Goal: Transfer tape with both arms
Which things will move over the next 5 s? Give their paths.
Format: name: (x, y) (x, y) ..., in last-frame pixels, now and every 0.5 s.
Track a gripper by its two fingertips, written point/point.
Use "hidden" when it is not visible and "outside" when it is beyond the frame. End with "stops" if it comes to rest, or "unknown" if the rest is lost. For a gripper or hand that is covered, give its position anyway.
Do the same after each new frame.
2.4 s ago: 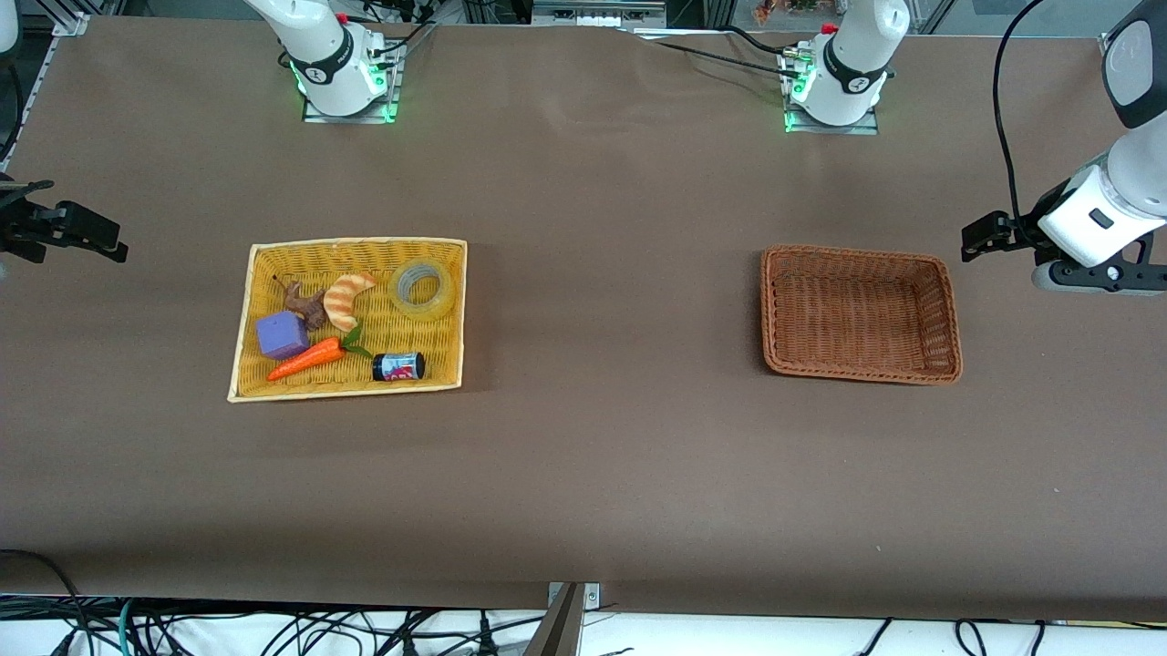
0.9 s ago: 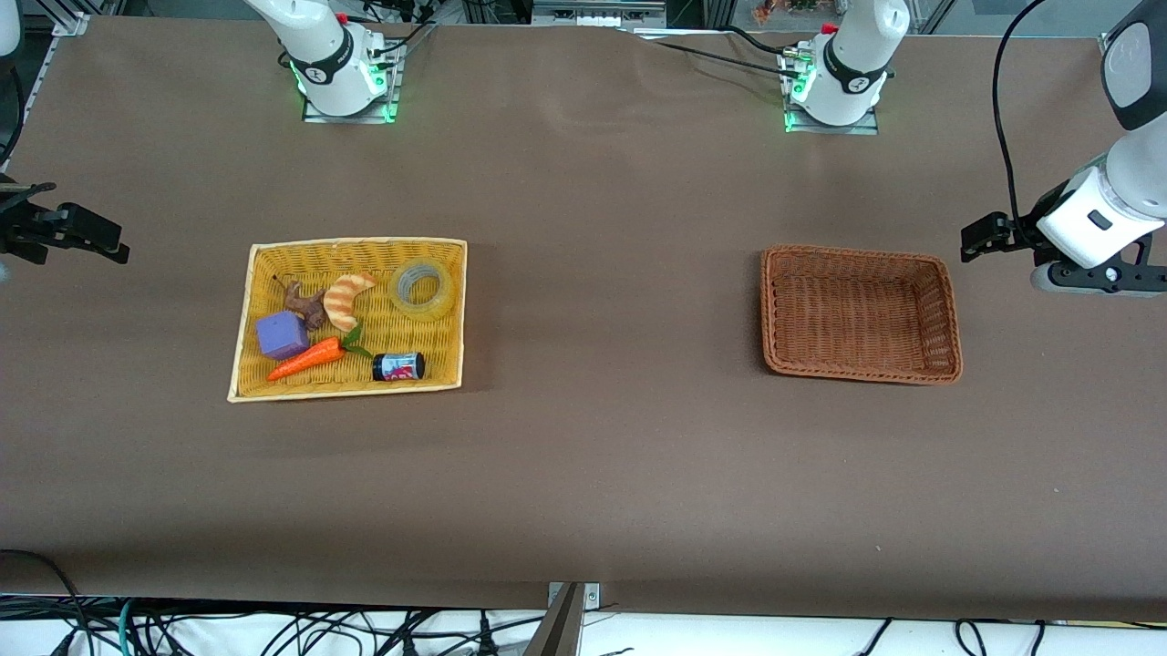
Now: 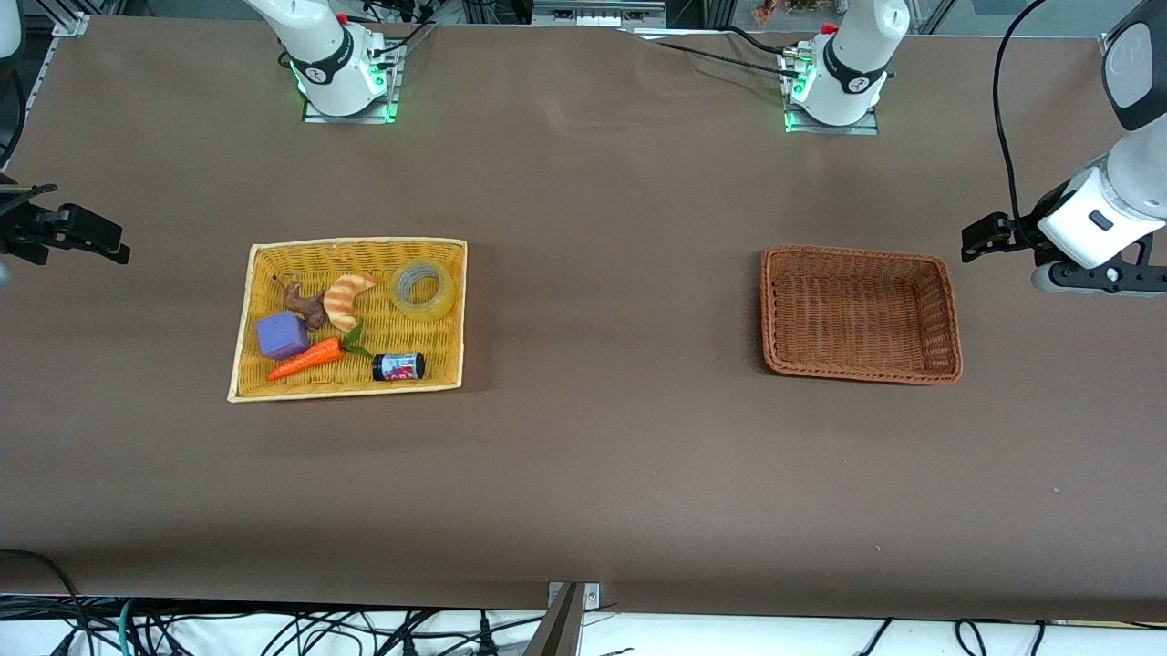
yellow tape roll: (421, 290) (421, 290) (421, 290) (421, 290) (421, 290) (421, 290) (421, 290) (421, 290) (421, 290) (434, 293) (450, 296)
robot's right gripper: (49, 257)/(124, 257) (48, 257)/(124, 257) (67, 274)/(140, 274) (171, 309)/(233, 308) (274, 308)/(327, 311) (339, 295)/(387, 301) (353, 293)/(400, 299) (377, 288)/(423, 294) (378, 291)/(424, 295) (394, 295)/(412, 296) (394, 299)/(405, 300)

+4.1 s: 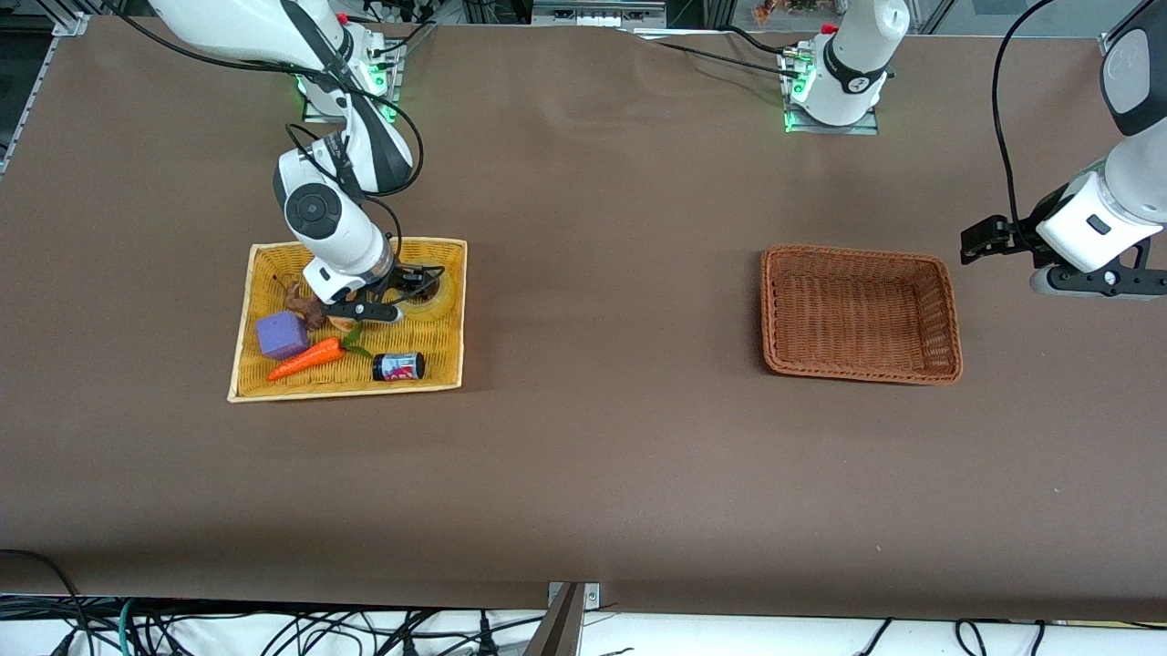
yellow tape roll: (421, 290) (437, 293) (452, 297) (468, 300) (529, 301) (592, 301) (614, 301) stops
robot's left gripper: (965, 257)/(1031, 261) (965, 257)/(1031, 261) (965, 257)/(1031, 261) (965, 257)/(1031, 261) (965, 257)/(1031, 261) (964, 258)/(1030, 262) (963, 258)/(1030, 262) (943, 260)/(1007, 266) (811, 266)/(872, 268) (673, 278)/(726, 275) (610, 285)/(657, 281)
robot's right gripper: (379, 291)/(424, 296) (396, 296)/(409, 296) (391, 299)/(402, 300) (422, 295)/(434, 297) (539, 280)/(550, 283) (589, 287)/(599, 290) (579, 296)/(593, 300) (555, 304)/(601, 316) (365, 337)/(428, 340) (153, 327)/(221, 326) (79, 297)/(153, 298)

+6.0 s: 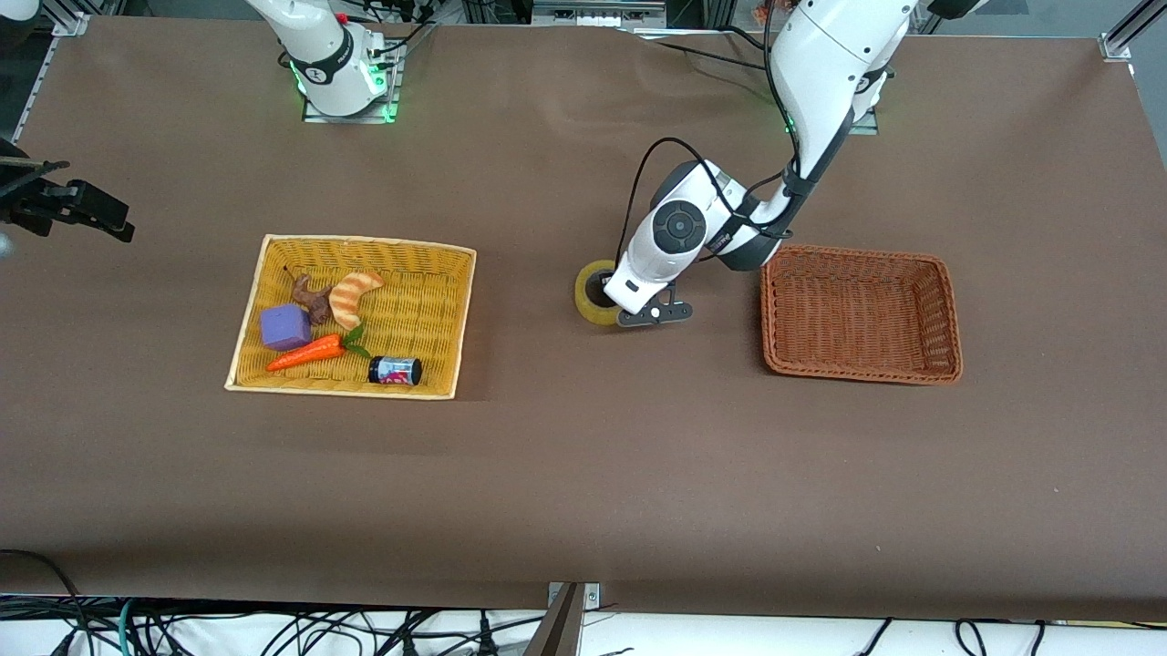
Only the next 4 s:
yellow tape roll: (605, 293) (692, 293) (779, 292) (822, 298) (817, 305) stops
robot's left gripper: (620, 289)/(632, 288) (661, 299)/(672, 297) (798, 295)/(810, 296) (839, 302)/(851, 304) (832, 308)/(846, 311) (826, 305)/(872, 315) (847, 297)/(900, 308) (920, 272)/(985, 285) (970, 240)/(1046, 251)

